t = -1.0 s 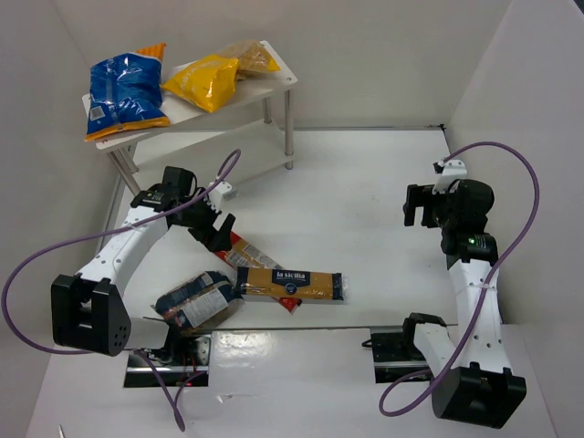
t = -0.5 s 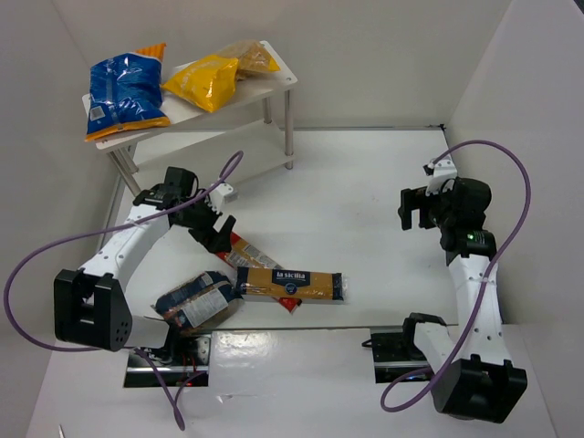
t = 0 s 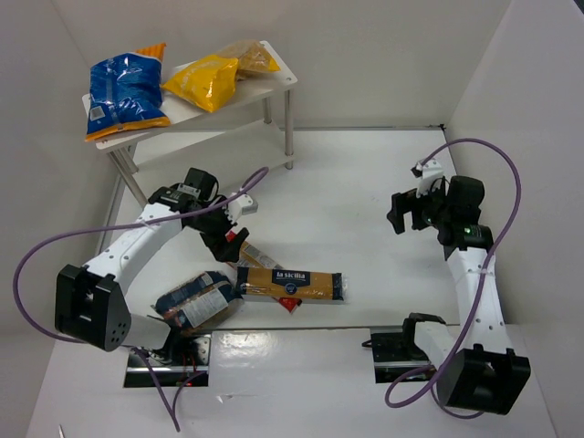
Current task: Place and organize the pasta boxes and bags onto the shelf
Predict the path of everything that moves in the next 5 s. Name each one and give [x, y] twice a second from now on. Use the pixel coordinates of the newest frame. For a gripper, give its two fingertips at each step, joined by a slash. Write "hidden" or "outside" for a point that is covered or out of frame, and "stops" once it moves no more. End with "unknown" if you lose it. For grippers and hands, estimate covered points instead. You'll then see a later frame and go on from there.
yellow and navy La Sicilia spaghetti bag: [290, 284] [290, 284] [290, 284] [292, 274] [291, 261] [286, 251] [260, 211] [231, 200] [209, 185] [171, 188] [167, 194]
robot's left gripper: [225, 237]/[238, 259] [244, 257]/[246, 285] [259, 268]/[258, 296] [263, 274]/[263, 289] [268, 260]/[270, 268] [261, 246]/[263, 254] [238, 218]/[244, 225] [211, 211]/[220, 214] [196, 197]/[206, 199] [163, 201]/[173, 201] [161, 203]/[171, 202]
robot's right gripper: [388, 215]/[417, 202] [375, 218]/[401, 203] [376, 219]/[403, 204] [376, 220]/[403, 205] [376, 220]/[403, 205] [376, 220]/[403, 205] [376, 222]/[402, 207] [376, 222]/[402, 207] [375, 224]/[401, 209] stops

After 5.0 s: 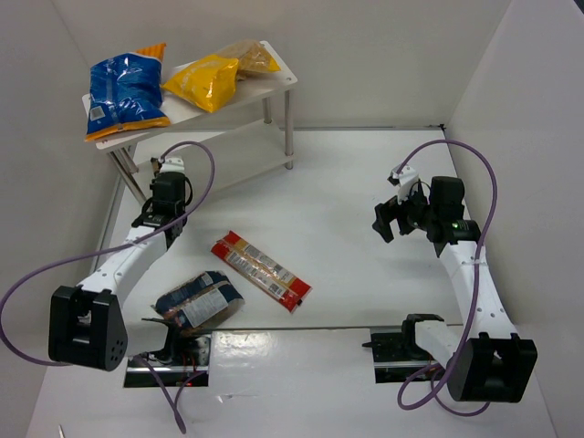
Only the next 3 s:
robot's left gripper: [161, 202]/[171, 202] [157, 199]/[167, 198] [152, 197]/[167, 195] [143, 188]/[173, 184] [204, 200]/[230, 220] [225, 227]/[241, 251] [224, 227]/[240, 250]

